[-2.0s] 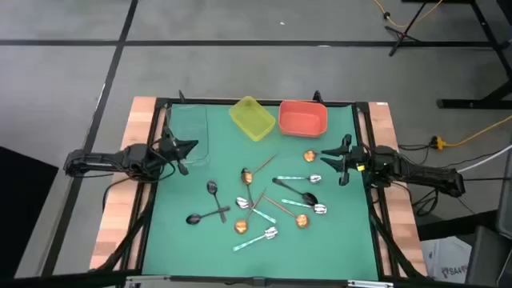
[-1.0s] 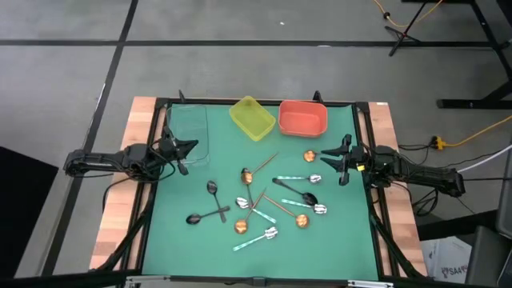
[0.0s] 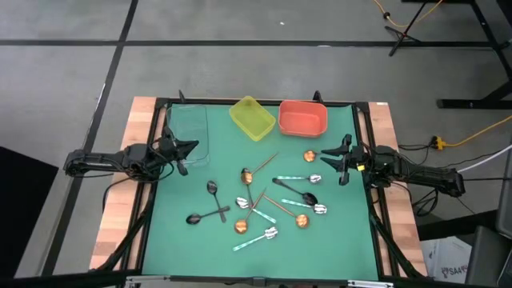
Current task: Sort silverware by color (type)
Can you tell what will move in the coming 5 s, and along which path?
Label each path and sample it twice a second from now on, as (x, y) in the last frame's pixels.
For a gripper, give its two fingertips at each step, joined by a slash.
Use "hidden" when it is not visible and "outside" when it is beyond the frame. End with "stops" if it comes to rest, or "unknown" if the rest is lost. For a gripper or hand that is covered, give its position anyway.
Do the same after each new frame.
robot's right gripper: (321, 157)/(321, 152) (322, 155)/(322, 150) (324, 155)/(325, 143) (326, 146)/(332, 136) (321, 151)/(327, 140) (319, 155)/(324, 145) (317, 157)/(321, 148) (316, 159)/(318, 151) (317, 157)/(317, 155) (317, 156)/(318, 156) (307, 141)/(307, 141)

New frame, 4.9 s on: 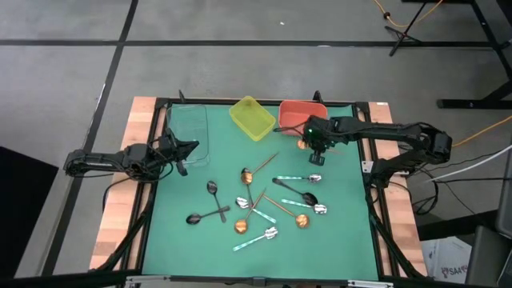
copper spoon: (318, 148) (313, 137) (308, 126) (305, 120) stops
robot's left gripper: (199, 143)/(199, 143) (199, 143)/(199, 143) (199, 143)/(199, 143) (199, 143)/(199, 143) (199, 143)/(199, 143) (199, 143)/(199, 143) (199, 143)/(199, 143) (196, 138)/(196, 138) (197, 140)/(197, 140) (215, 144)/(215, 144) (254, 157)/(254, 158)
robot's right gripper: (311, 145)/(311, 145) (296, 118)/(296, 118) (302, 114)/(302, 114) (298, 120)/(299, 119) (297, 119)/(297, 119) (296, 120)/(296, 120) (295, 122)/(297, 118) (297, 117)/(298, 112) (303, 123)/(305, 118) (298, 143)/(298, 137) (297, 159)/(297, 153)

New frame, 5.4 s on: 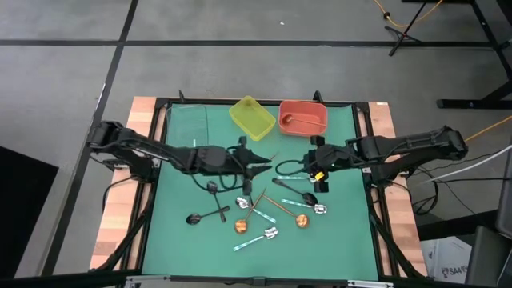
copper spoon: (259, 168) (259, 168) (259, 168) (259, 168) (259, 167) (259, 166) (264, 166) (268, 166) (292, 145) (303, 118) (301, 113)
robot's left gripper: (272, 161)/(273, 166) (271, 160)/(274, 166) (260, 161)/(263, 167) (258, 161)/(261, 167) (257, 163)/(260, 169) (257, 165)/(259, 170) (259, 167)/(259, 168) (271, 166)/(272, 167) (296, 143)/(297, 144) (302, 118)/(302, 119) (300, 113)/(300, 114)
robot's right gripper: (300, 170)/(300, 164) (300, 171)/(300, 165) (300, 171)/(300, 165) (300, 171)/(300, 165) (300, 170)/(300, 165) (300, 170)/(300, 165) (300, 170)/(300, 165) (306, 167)/(306, 161) (317, 154)/(318, 148) stops

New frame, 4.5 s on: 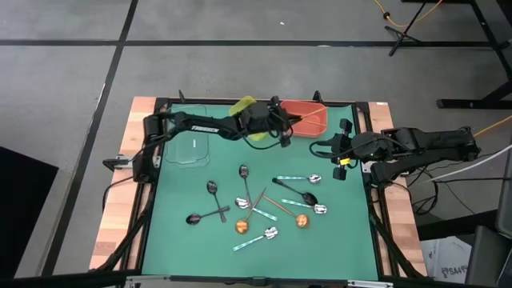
copper spoon: (303, 118) (301, 113) (301, 118) (303, 125) (304, 130) (304, 131) (305, 131) (305, 131) (308, 125) (309, 120) (308, 118)
robot's left gripper: (302, 118)/(302, 119) (300, 113)/(300, 114) (302, 118)/(302, 119) (305, 128)/(305, 129) (307, 133)/(307, 134) (307, 134)/(307, 135) (308, 134)/(308, 135) (308, 131)/(309, 135) (310, 127)/(311, 133) (296, 124)/(297, 129) (287, 146)/(288, 151)
robot's right gripper: (317, 151)/(318, 145) (317, 152)/(318, 145) (322, 131)/(325, 126) (310, 133)/(312, 127) (309, 134)/(309, 128) (312, 133)/(312, 128) (313, 132)/(313, 132) (314, 131)/(314, 131) (320, 126)/(320, 126) (318, 116)/(318, 115) (312, 119)/(312, 119)

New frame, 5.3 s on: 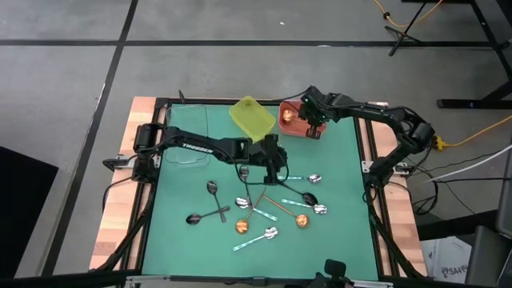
black spoon: (207, 215) (207, 215) (207, 215) (207, 215) (207, 215) (207, 215) (207, 215) (210, 214) (227, 208) (240, 188) (232, 159)
robot's left gripper: (287, 160)/(287, 165) (280, 180)/(281, 185) (246, 194)/(249, 199) (217, 210)/(219, 215) (203, 215)/(204, 220) (206, 211)/(207, 216) (207, 214)/(207, 215) (208, 215)/(208, 216) (226, 211)/(226, 212) (243, 192)/(243, 192) (233, 162)/(233, 162)

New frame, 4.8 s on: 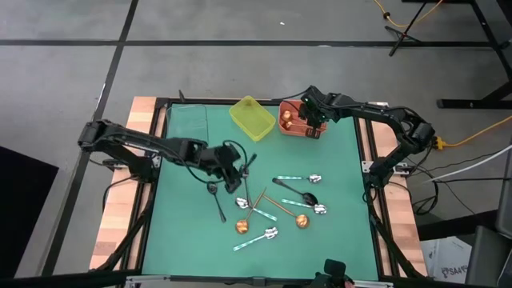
black spoon: (242, 172) (218, 139) (197, 132) (192, 134) (191, 138) stops
robot's left gripper: (241, 175)/(241, 175) (217, 143)/(217, 143) (197, 134)/(197, 134) (193, 138)/(193, 138) (192, 142)/(192, 142) (189, 144)/(190, 145) (188, 144)/(191, 145) (188, 144)/(191, 145) stops
robot's right gripper: (310, 121)/(311, 117) (310, 121)/(311, 117) (310, 121)/(311, 117) (310, 121)/(311, 117) (310, 121)/(311, 117) (310, 121)/(311, 117) (310, 121)/(311, 117) (316, 113)/(317, 109) (311, 129)/(312, 126) (305, 160)/(305, 155) (305, 172)/(305, 167)

